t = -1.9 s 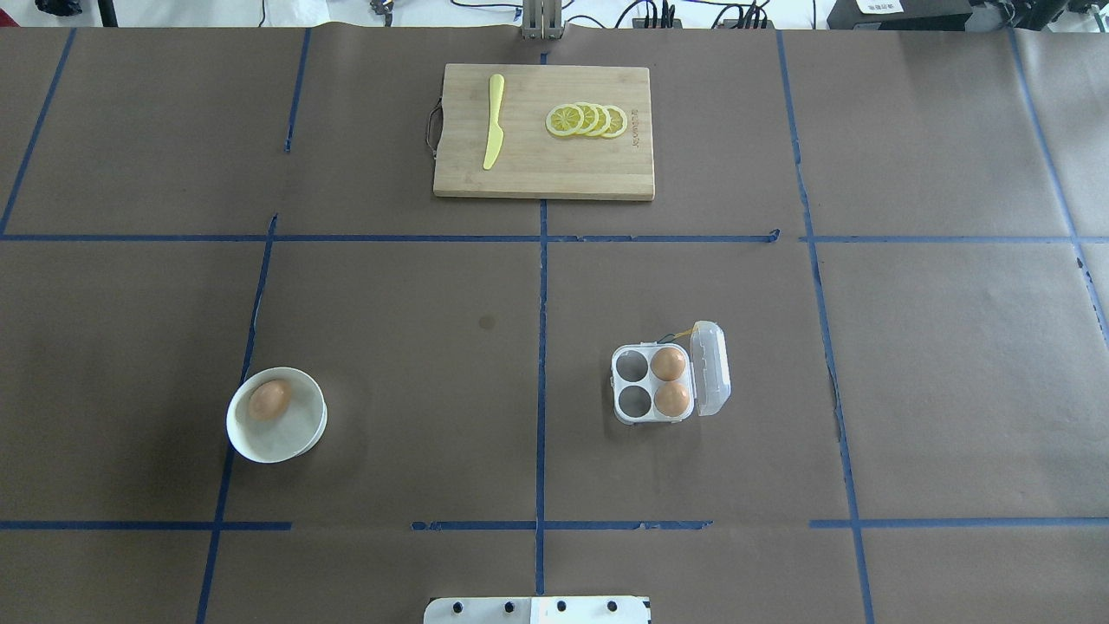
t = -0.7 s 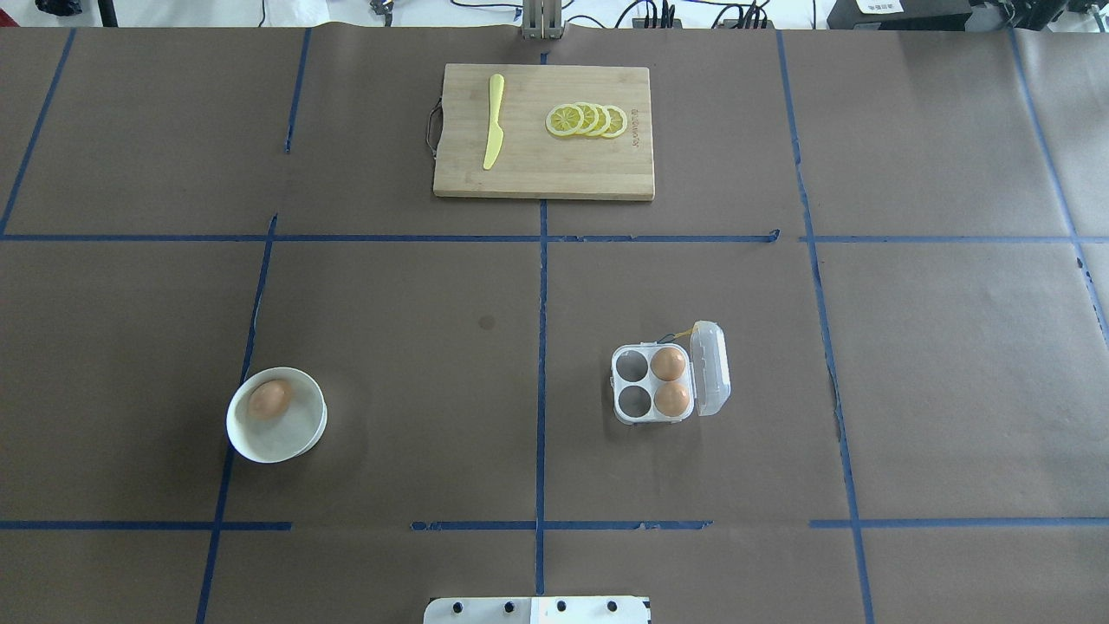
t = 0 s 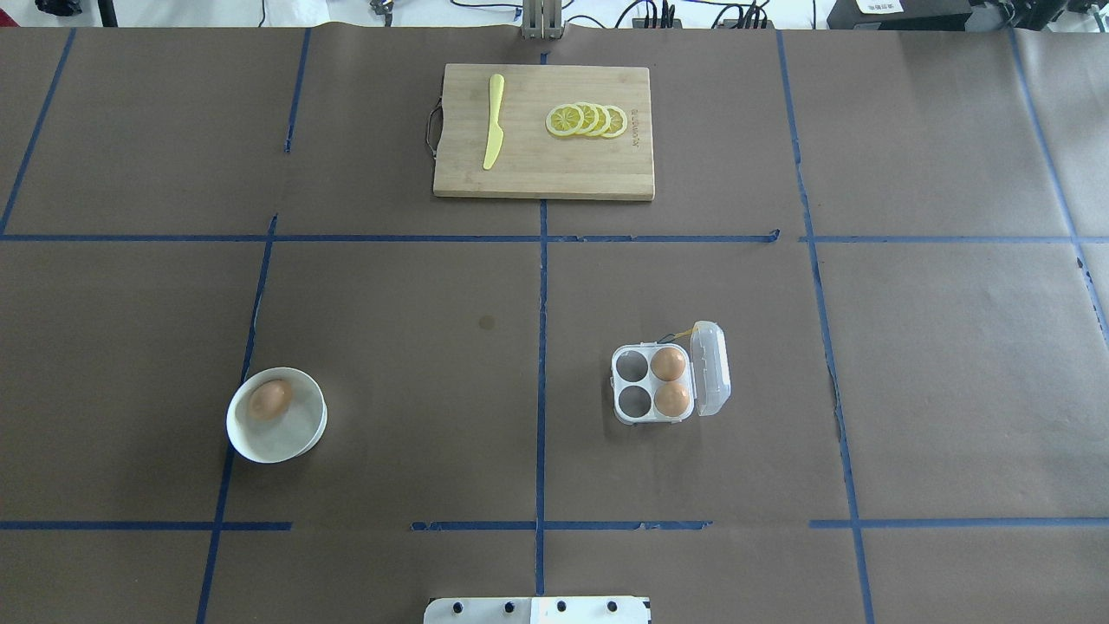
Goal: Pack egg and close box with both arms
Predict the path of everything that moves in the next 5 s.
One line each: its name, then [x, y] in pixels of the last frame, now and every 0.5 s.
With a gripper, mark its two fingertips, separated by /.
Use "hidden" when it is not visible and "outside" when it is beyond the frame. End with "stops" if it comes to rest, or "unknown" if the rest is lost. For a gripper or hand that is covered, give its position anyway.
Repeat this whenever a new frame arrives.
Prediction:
robot's left gripper: outside [17, 103]/[79, 117] [153, 218]/[220, 218] [215, 318]/[279, 313] [232, 346]/[289, 342] [241, 374]/[298, 372] [245, 390]/[302, 389] [249, 404]/[305, 404] [251, 411]/[307, 412] [252, 411]/[304, 411] [260, 409]/[295, 409]

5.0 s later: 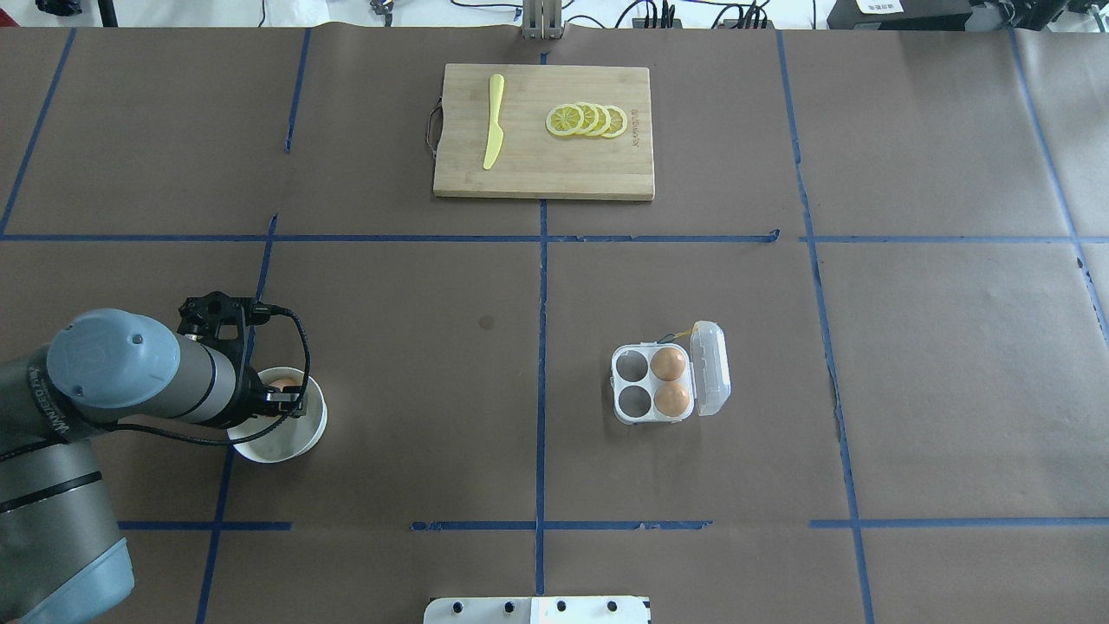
brown egg: [279, 390] [285, 374] [288, 373] [291, 373] [293, 373] [294, 373] [295, 373] hidden [292, 366] [279, 364] hidden
white bowl: [277, 414] [282, 394] stops
robot's left gripper: [258, 409]/[297, 409] [274, 407]/[283, 407] [260, 405]/[296, 405] [248, 403]/[308, 403] [254, 402]/[309, 402] [255, 399]/[310, 399] [263, 386]/[317, 385] [266, 381]/[314, 381] [267, 379]/[311, 379] [254, 375]/[298, 374] [233, 382]/[279, 381]

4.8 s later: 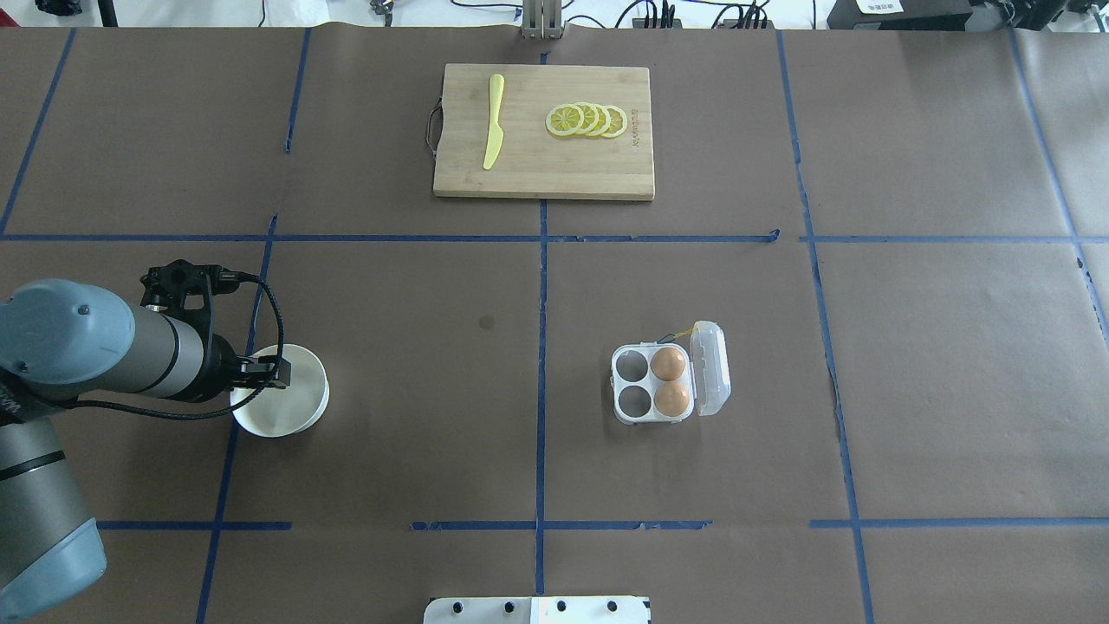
brown egg: hidden hidden hidden [568, 366] [603, 377] [637, 390] stops
robot's left gripper: [237, 381]/[282, 380] [258, 373]/[303, 372] [394, 338]/[439, 331] [523, 366]/[565, 350] [618, 394]/[659, 375] [631, 398]/[671, 379] [624, 399]/[670, 382] [615, 399]/[678, 377] [591, 365]/[655, 341] [496, 311]/[565, 294] [371, 244]/[445, 235]
robot's right gripper: outside outside outside outside outside outside outside outside outside [1105, 226]/outside [951, 249]/[1012, 257]

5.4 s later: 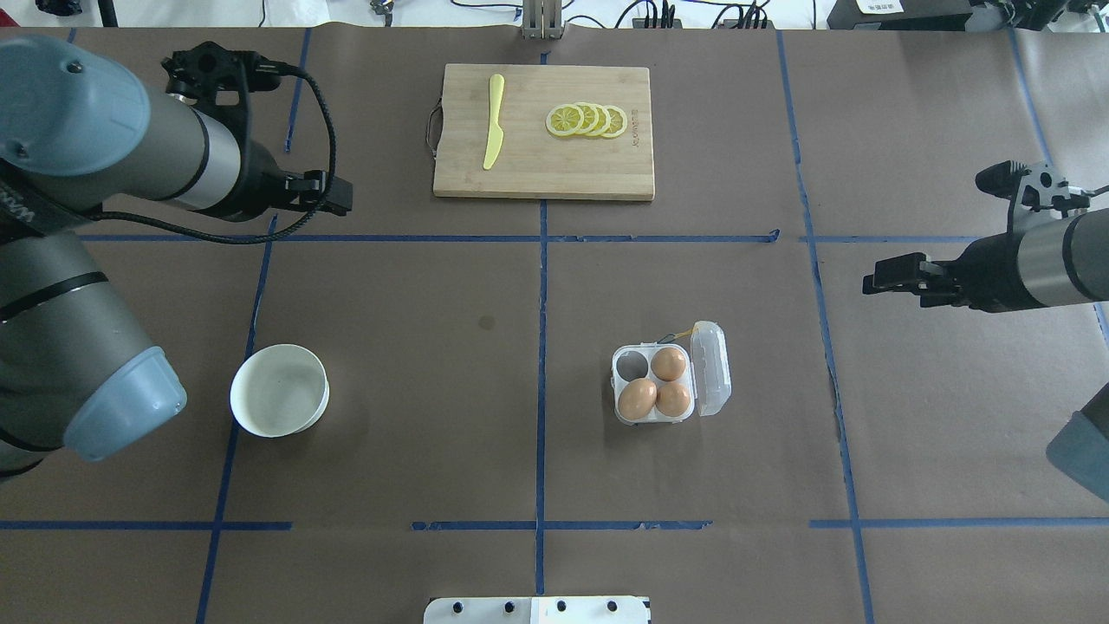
robot's left gripper: [264, 204]/[341, 207] [178, 161]/[257, 175] [83, 99]/[165, 123] [54, 85]/[137, 111] [52, 87]/[134, 112] [41, 104]/[124, 129] outside/[64, 175] outside outside outside outside
robot's right gripper: [862, 286]/[917, 299] [827, 333]/[835, 335] [757, 370]/[757, 370] [685, 373]/[685, 373] [637, 358]/[637, 358] [627, 321]/[655, 325] [704, 234]/[769, 248] [907, 191]/[976, 182] outside outside outside

